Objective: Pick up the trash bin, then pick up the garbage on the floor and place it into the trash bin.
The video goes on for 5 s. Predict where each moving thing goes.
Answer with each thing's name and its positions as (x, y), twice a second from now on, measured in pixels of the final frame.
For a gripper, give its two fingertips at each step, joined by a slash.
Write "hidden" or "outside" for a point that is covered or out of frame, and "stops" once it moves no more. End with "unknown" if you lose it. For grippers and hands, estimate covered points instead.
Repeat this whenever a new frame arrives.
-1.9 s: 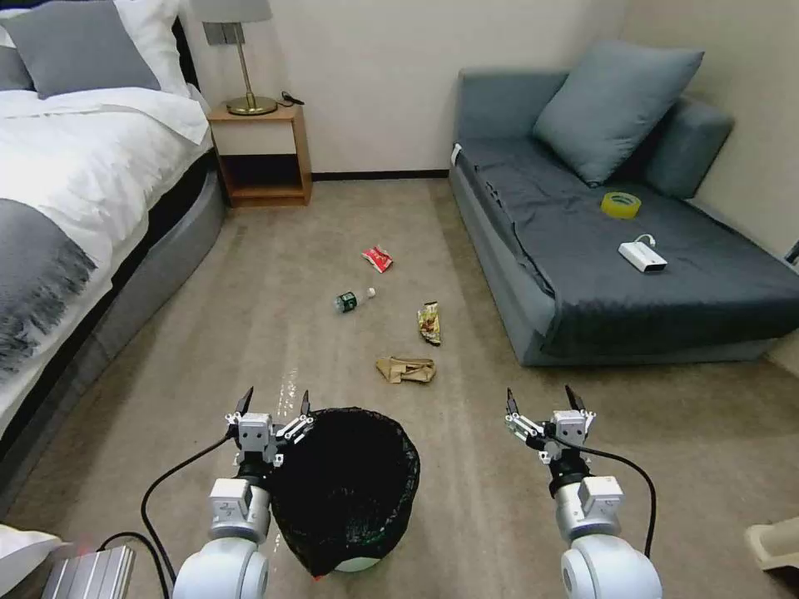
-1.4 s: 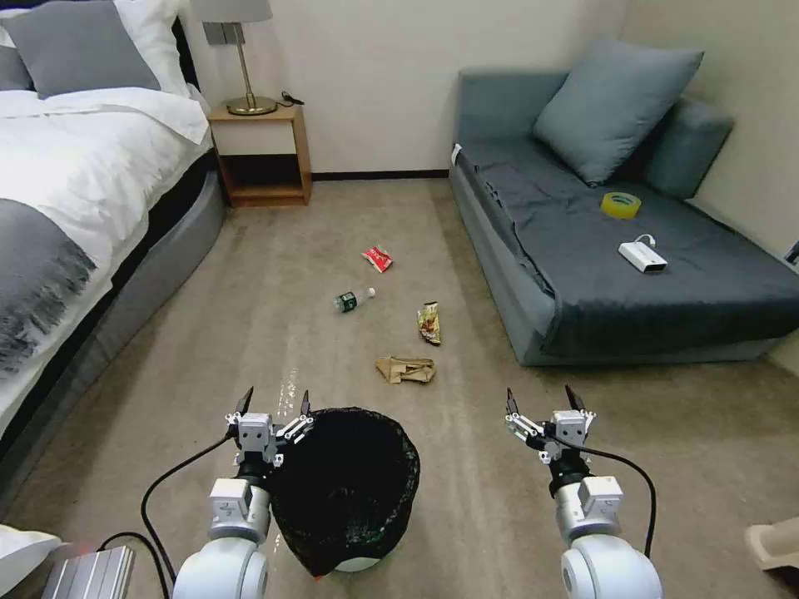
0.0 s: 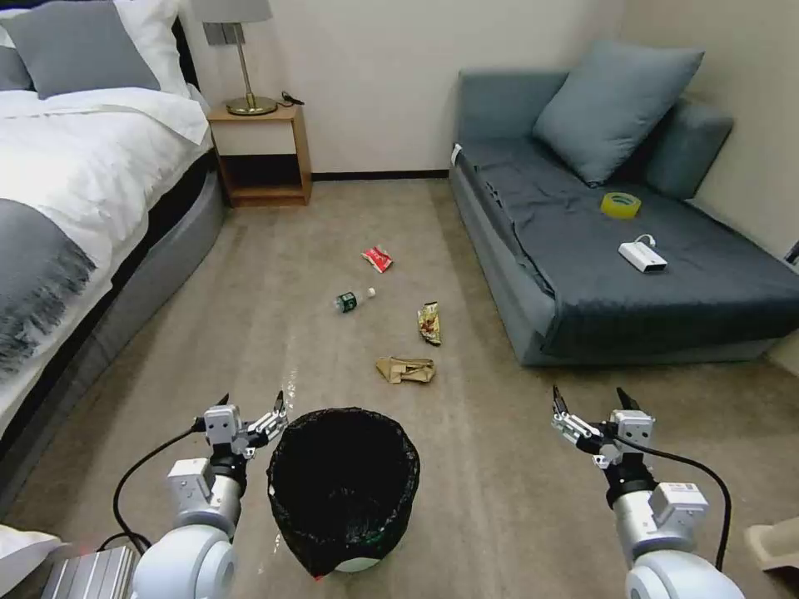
trash bin with black liner: (343, 489) (343, 489) (343, 489) (344, 489) (349, 487) (351, 468) (334, 442) (316, 422) (301, 414) (288, 405) (280, 399)
crumpled brown paper bag: (406, 369) (406, 369) (406, 369) (406, 369) (406, 369) (406, 369) (406, 369) (406, 369) (406, 369) (407, 372) (408, 392)
yellow snack wrapper: (429, 323) (429, 323) (429, 323) (429, 323) (429, 323) (429, 323) (429, 323) (429, 323) (429, 323) (430, 326) (433, 341)
robot's left gripper: (227, 406)/(283, 400) (249, 444)/(302, 439) (249, 465)/(300, 457) (271, 466)/(296, 462) (287, 463)/(290, 463) (287, 441)/(290, 441) (269, 418)/(272, 417) (253, 404)/(256, 404) (234, 397)/(238, 396) (222, 391)/(225, 390) (214, 384)/(217, 383)
robot's right gripper: (619, 395)/(556, 393) (599, 401)/(539, 400) (582, 403)/(524, 403) (582, 403)/(524, 402) (583, 402)/(525, 401) (583, 399)/(525, 398) (590, 383)/(527, 390) (581, 387)/(520, 396) (575, 391)/(514, 401) stops

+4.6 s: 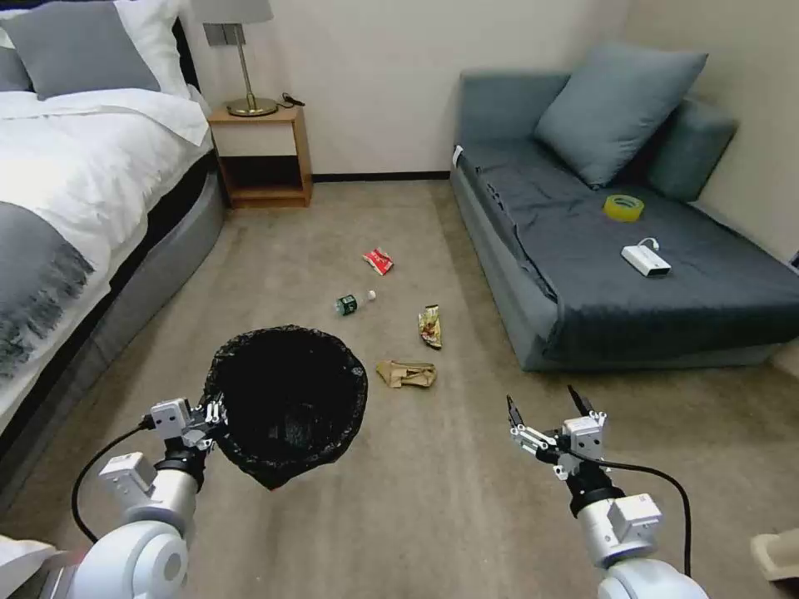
trash bin with black liner: (285, 403) (278, 398) (269, 397) (261, 396) (277, 399) (273, 401) (261, 401) (251, 401) (251, 401) (259, 401) (274, 405)
crumpled brown paper bag: (407, 373) (408, 397) (410, 450) (411, 514) (412, 518) stops
yellow snack wrapper: (431, 327) (433, 344) (437, 384) (442, 431) stops
clear plastic bottle with green label: (353, 302) (352, 318) (349, 352) (343, 393) stops
robot's left gripper: (220, 390)/(223, 389) (212, 383)/(215, 382) (196, 383)/(199, 382) (193, 383)/(197, 382) (210, 383)/(214, 382) (209, 383)/(213, 382) (189, 382)/(193, 382) (182, 384)/(186, 383) (184, 384)/(188, 383) (194, 383)/(198, 383) (211, 385)/(214, 384)
robot's right gripper: (571, 392)/(511, 402) (570, 391)/(510, 401) (570, 390)/(510, 400) (560, 386)/(501, 399) (504, 429)/(459, 463) (460, 464)/(431, 507) (439, 490)/(417, 534) (435, 488)/(417, 531) (434, 506)/(420, 542) (432, 518)/(428, 529) (431, 524)/(431, 525)

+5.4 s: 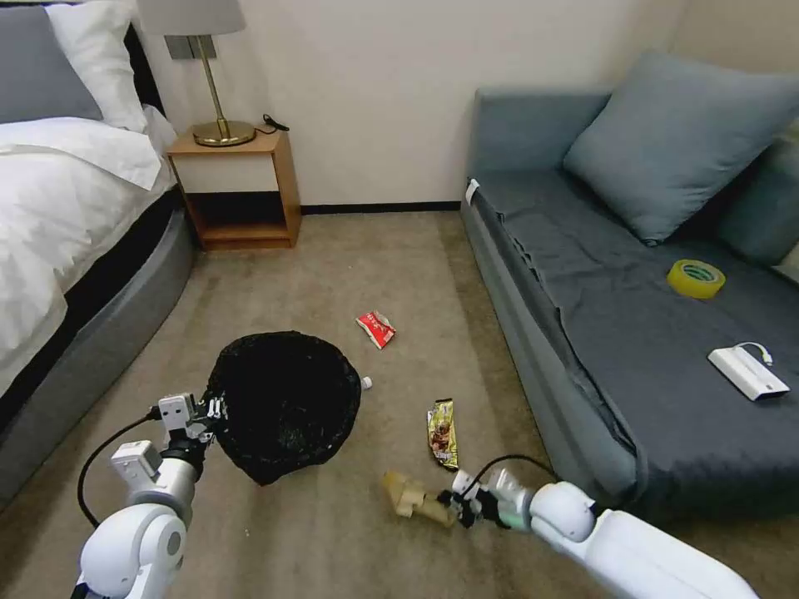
trash bin with black liner: (282, 406) (293, 411) (304, 416) (314, 420) (314, 419) (316, 419) (317, 422) (312, 422) (301, 419) (288, 414) (275, 407)
crumpled brown paper bag: (418, 499) (376, 462) (334, 424) (303, 399) (316, 420) (320, 426) (320, 430) (327, 443) (318, 442) (305, 437) (294, 429)
robot's left gripper: (221, 386)/(224, 385) (232, 395)/(235, 394) (255, 395)/(258, 395) (259, 398)/(262, 397) (257, 399)/(260, 398) (258, 399)/(261, 398) (259, 401)/(262, 400) (255, 401)/(258, 401) (244, 395)/(247, 395) (222, 395)/(225, 394) (214, 390)/(217, 389)
robot's right gripper: (439, 498)/(439, 498) (445, 382)/(445, 382) (365, 351)/(365, 351) (332, 406)/(332, 406) (346, 409)/(341, 417) (365, 391)/(343, 424) (354, 372)/(329, 423) (369, 348)/(343, 396) (468, 332)/(422, 362) (529, 382)/(475, 408) (526, 388)/(472, 415)

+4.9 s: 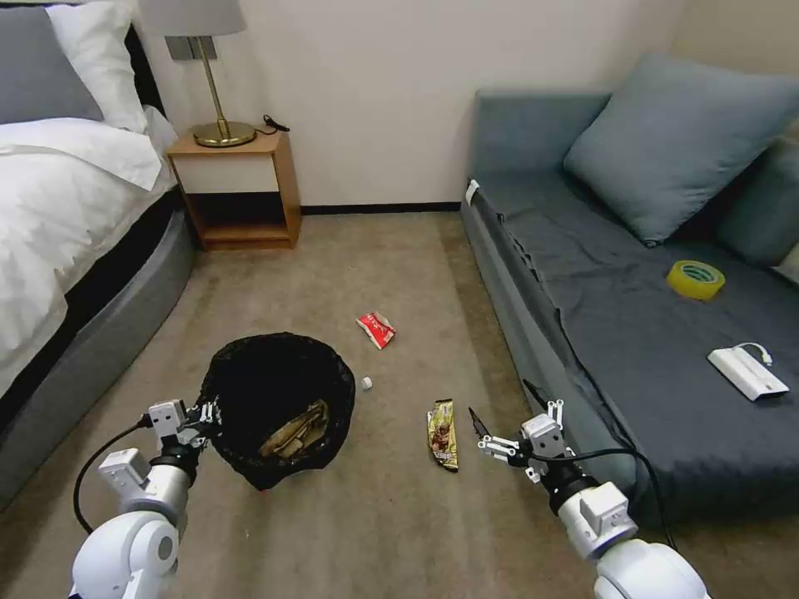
trash bin with black liner: (277, 408) (267, 403) (264, 400) (264, 398) (265, 396) (283, 368) (268, 372) (267, 374) (267, 379) stops
crumpled brown paper bag: (295, 431) (290, 424) (287, 420) (286, 418) (286, 416) (301, 391) (287, 394) (287, 396) (285, 401) stops
yellow snack wrapper: (442, 434) (442, 434) (443, 445) (445, 464) (448, 487) stops
clear plastic bottle with green label: (343, 396) (343, 396) (342, 404) (340, 421) (337, 442) stops
robot's left gripper: (215, 390)/(218, 389) (204, 388)/(207, 387) (199, 385)/(203, 384) (199, 386)/(202, 385) (200, 379)/(204, 378) (220, 348)/(223, 347) (205, 353)/(208, 352) (202, 355)/(205, 354) (205, 359)/(209, 358) stops
robot's right gripper: (527, 385)/(473, 413) (523, 389)/(469, 418) (522, 391)/(469, 420) (520, 398)/(467, 427) (507, 408)/(456, 440) (493, 421)/(451, 452) (481, 445)/(444, 465) (475, 455)/(444, 476) (467, 458)/(436, 476) (464, 457)/(433, 475) (453, 462)/(436, 472)

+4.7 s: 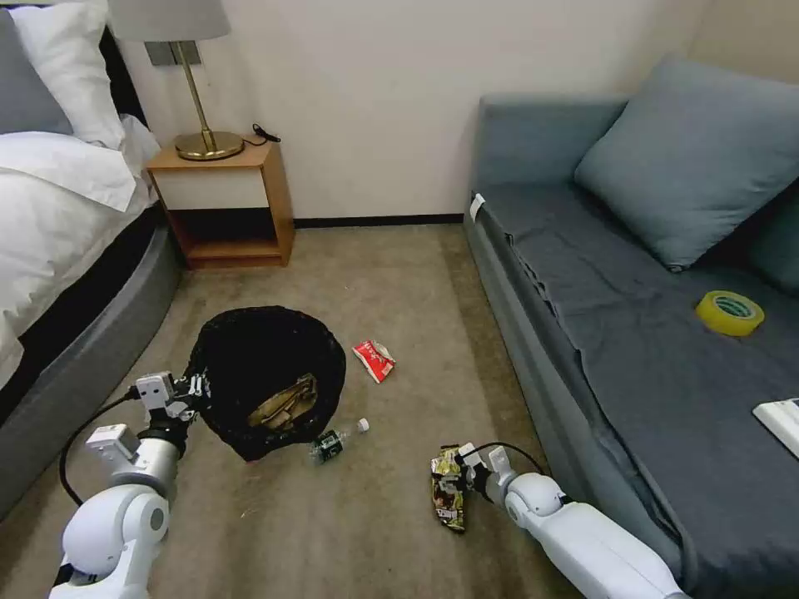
trash bin with black liner: (266, 381) (265, 382) (269, 383) (276, 388) (289, 398) (300, 408) (298, 406) (294, 403) (288, 399) (276, 393) (263, 391)
crumpled brown paper bag: (283, 403) (283, 404) (287, 406) (294, 410) (306, 421) (315, 433) (314, 429) (314, 423) (311, 417) (300, 410) (288, 408)
yellow snack wrapper: (448, 487) (447, 485) (454, 475) (447, 419) (394, 337) (317, 341) (295, 391) (287, 408) (277, 421) (266, 415) (254, 414)
robot's left gripper: (203, 361)/(207, 360) (203, 362)/(206, 361) (204, 362)/(208, 361) (216, 369)/(219, 368) (230, 377)/(233, 376) (240, 387)/(243, 387) (240, 386)/(243, 385) (241, 385)/(244, 384) (225, 377)/(228, 376) (213, 375)/(216, 374) (201, 375)/(204, 374)
robot's right gripper: (462, 460)/(436, 476) (450, 465)/(440, 471) (448, 467)/(448, 467) (448, 396)/(448, 396) (405, 291)/(405, 292) (312, 311)/(312, 311) (290, 368)/(289, 368) (314, 374)/(299, 392) (423, 298)/(381, 328) (485, 351)/(433, 381) (489, 392)/(436, 426)

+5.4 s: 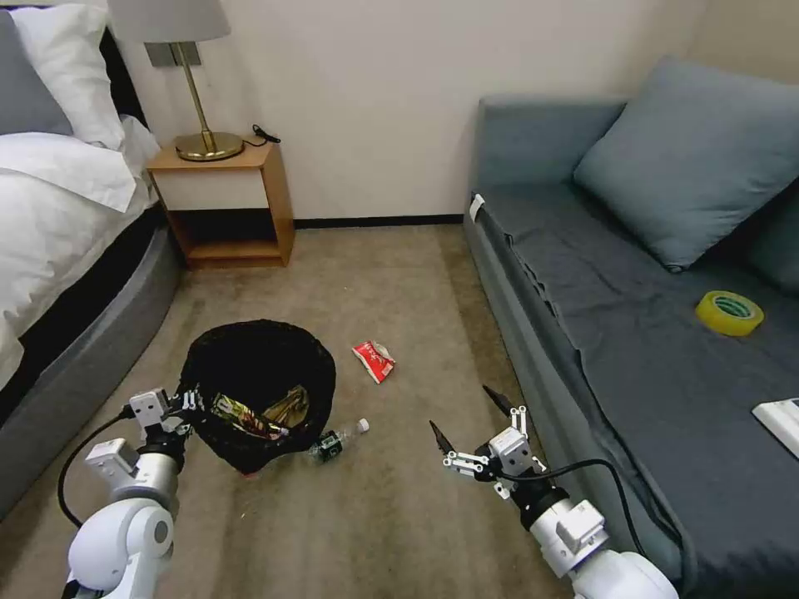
trash bin with black liner: (256, 394) (255, 386) (250, 383) (243, 380) (232, 372) (229, 369) (228, 367) (235, 366) (243, 367) (241, 372) (240, 376)
crumpled brown paper bag: (282, 411) (281, 401) (278, 397) (273, 395) (262, 387) (259, 383) (262, 380) (270, 378) (278, 378) (275, 383) (272, 387)
yellow snack wrapper: (248, 418) (247, 411) (243, 407) (237, 404) (225, 396) (223, 393) (226, 392) (233, 391) (240, 391) (238, 396) (236, 399)
clear plastic bottle with green label: (337, 442) (337, 442) (332, 468) (330, 487) (330, 487) (330, 487) (330, 487) (331, 487) (332, 486) (329, 481) (327, 478)
robot's left gripper: (195, 378)/(198, 377) (191, 371)/(195, 370) (187, 369)/(190, 368) (182, 371)/(185, 369) (154, 347)/(158, 346) (164, 354)/(167, 353) (161, 355)/(165, 354) (173, 352)/(176, 351) (176, 356)/(179, 355) (177, 359)/(181, 358) (173, 364)/(177, 363)
robot's right gripper: (488, 392)/(436, 426) (486, 391)/(434, 425) (484, 391)/(432, 426) (464, 391)/(414, 428) (407, 409)/(366, 439) (355, 441)/(340, 489) (330, 455)/(329, 503) (336, 464)/(338, 512) (342, 464)/(344, 509) (337, 472)/(337, 503) (339, 460)/(338, 472)

